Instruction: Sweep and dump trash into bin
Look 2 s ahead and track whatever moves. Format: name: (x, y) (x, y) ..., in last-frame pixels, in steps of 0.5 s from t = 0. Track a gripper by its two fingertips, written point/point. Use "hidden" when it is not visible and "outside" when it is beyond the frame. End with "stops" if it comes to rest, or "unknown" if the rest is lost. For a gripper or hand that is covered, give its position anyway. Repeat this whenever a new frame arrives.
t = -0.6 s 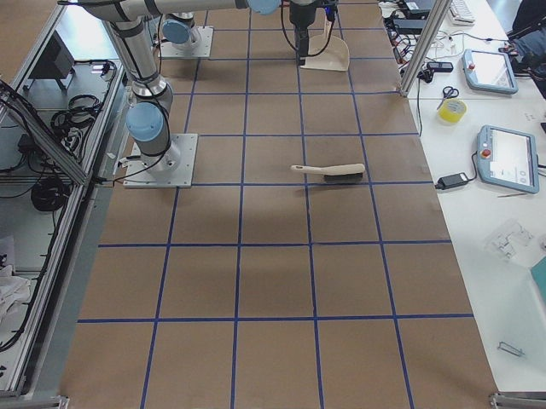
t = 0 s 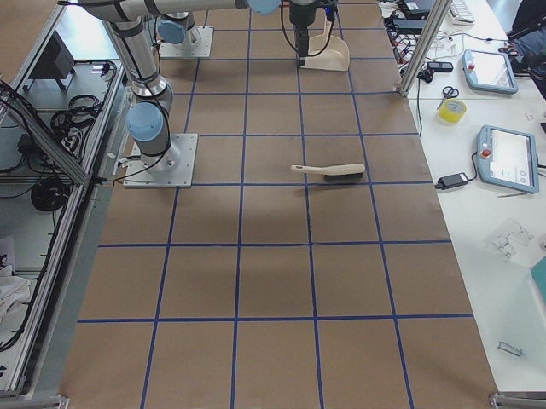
robot's left gripper: outside/(313, 1) outside outside outside outside

